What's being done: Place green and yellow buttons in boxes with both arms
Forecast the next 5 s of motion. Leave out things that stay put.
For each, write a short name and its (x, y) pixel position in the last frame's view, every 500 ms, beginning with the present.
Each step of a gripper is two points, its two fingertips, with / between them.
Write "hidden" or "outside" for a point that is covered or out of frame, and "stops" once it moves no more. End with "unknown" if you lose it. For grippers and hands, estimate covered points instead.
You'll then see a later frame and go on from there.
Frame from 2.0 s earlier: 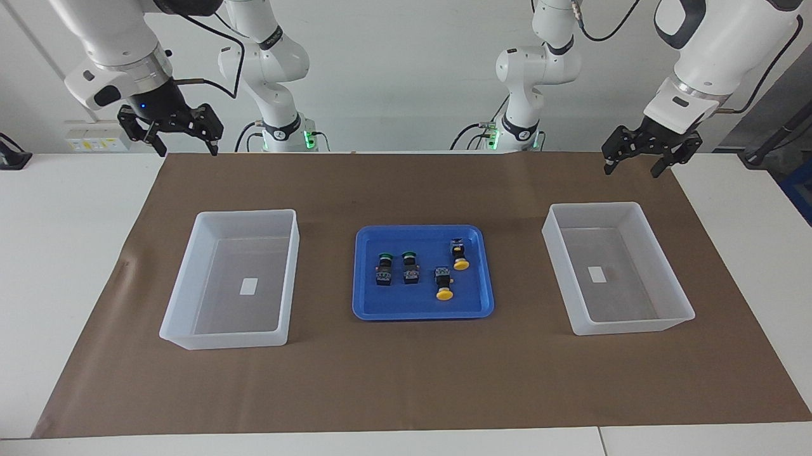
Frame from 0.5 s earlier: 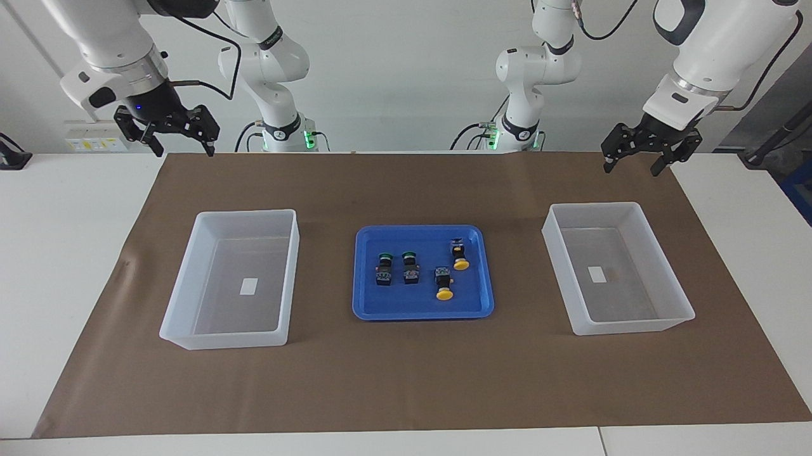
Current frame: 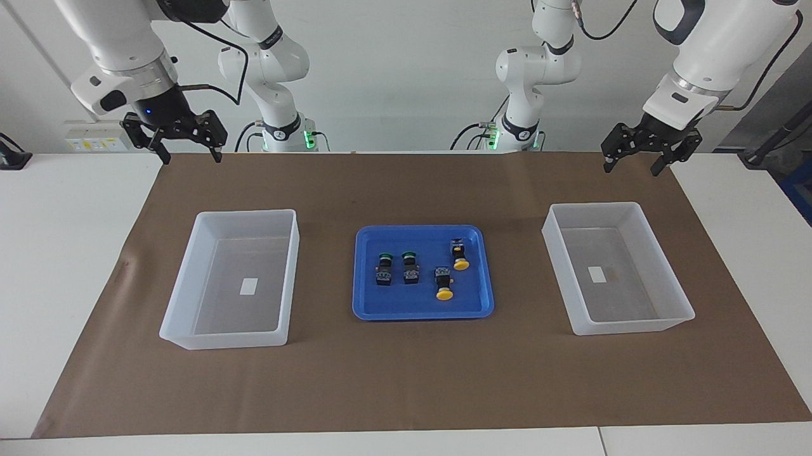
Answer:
green push button: (384, 269) (384, 269) (384, 269) (384, 269) (384, 269) (384, 269) (384, 269) (381, 268) (346, 267) (241, 265) (215, 283)
yellow push button: (459, 255) (459, 255) (459, 255) (459, 255) (459, 255) (459, 255) (459, 255) (459, 255) (459, 254) (460, 253) (497, 250)
robot's left gripper: (610, 169)/(654, 171) (610, 168)/(654, 171) (609, 169)/(653, 171) (594, 180)/(638, 182) (536, 199)/(577, 204) (484, 224)/(521, 227) (469, 234)/(504, 237) (448, 245)/(481, 247) (445, 251)/(464, 251) (452, 251)/(463, 251) (505, 246)/(517, 245)
robot's right gripper: (169, 161)/(217, 159) (256, 205)/(300, 199) (340, 247)/(379, 244) (362, 265)/(397, 262) (369, 266)/(403, 263) (366, 268)/(401, 265) (367, 269)/(395, 266) (373, 272)/(389, 270) (347, 263)/(363, 263) (232, 259)/(250, 258) (209, 287)/(226, 286)

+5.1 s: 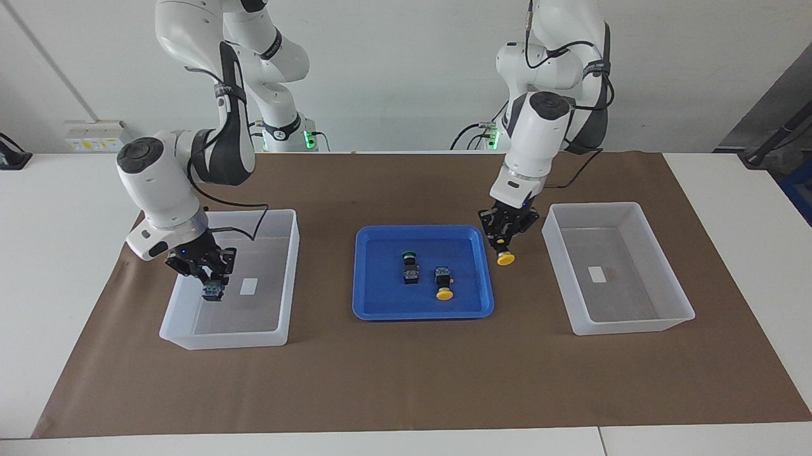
green push button: (213, 286) (224, 304) stops
green push button: (410, 267) (410, 267) (410, 267) (410, 267) (410, 267) (410, 267) (410, 268) (404, 269) (341, 262) (243, 266) (239, 262)
yellow push button: (502, 250) (597, 262) (620, 279) (627, 295) (620, 305) (611, 308) stops
robot's left gripper: (517, 248)/(529, 247) (600, 257)/(613, 256) (618, 273)/(631, 273) (618, 292)/(630, 291) (610, 303)/(623, 303) (605, 302)/(638, 301) (608, 276)/(648, 276) (565, 262)/(606, 266) (500, 257)/(538, 261) (442, 272)/(476, 272) (429, 280)/(461, 280)
robot's right gripper: (211, 291)/(228, 290) (217, 302)/(235, 301) (210, 296)/(248, 293) (274, 269)/(314, 262) (345, 260)/(382, 252) (386, 270)/(420, 262) (392, 274)/(419, 268) (402, 275)/(418, 272) (333, 263)/(352, 262) (237, 266)/(256, 264) (234, 262)/(252, 259)

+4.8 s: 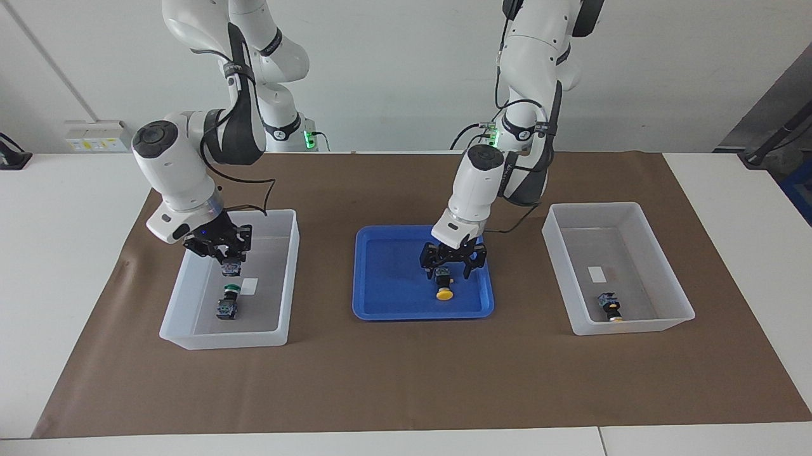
green push button: (231, 261) (248, 263) (254, 264) stops
yellow push button: (443, 284) (443, 284) (469, 276) (528, 266) (604, 274) (642, 287) (637, 300) (631, 305) stops
robot's left gripper: (431, 278)/(464, 278) (435, 283)/(453, 283) (449, 280)/(465, 279) (520, 258)/(536, 257) (606, 275)/(621, 272) (633, 285)/(647, 281) (628, 303)/(642, 299) (624, 305)/(643, 300) (624, 305)/(651, 299) (602, 274)/(640, 272) (577, 219)/(619, 222)
robot's right gripper: (224, 262)/(242, 259) (241, 264)/(258, 261) (242, 262)/(267, 259) (221, 258)/(260, 253) (194, 224)/(237, 222) (177, 179)/(223, 179) (157, 156)/(204, 157) (162, 156)/(209, 158) (162, 157)/(210, 158) (171, 157)/(218, 157) (163, 157)/(210, 158)

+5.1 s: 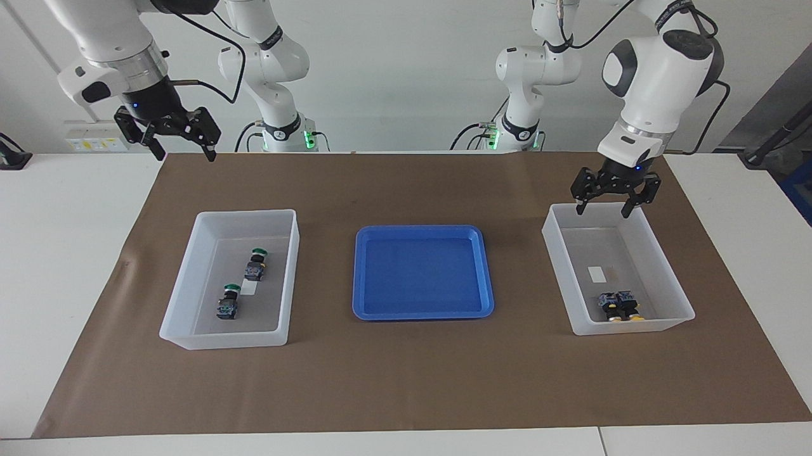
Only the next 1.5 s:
robot's left gripper: (581, 214)/(623, 216) (618, 182)/(664, 183) stops

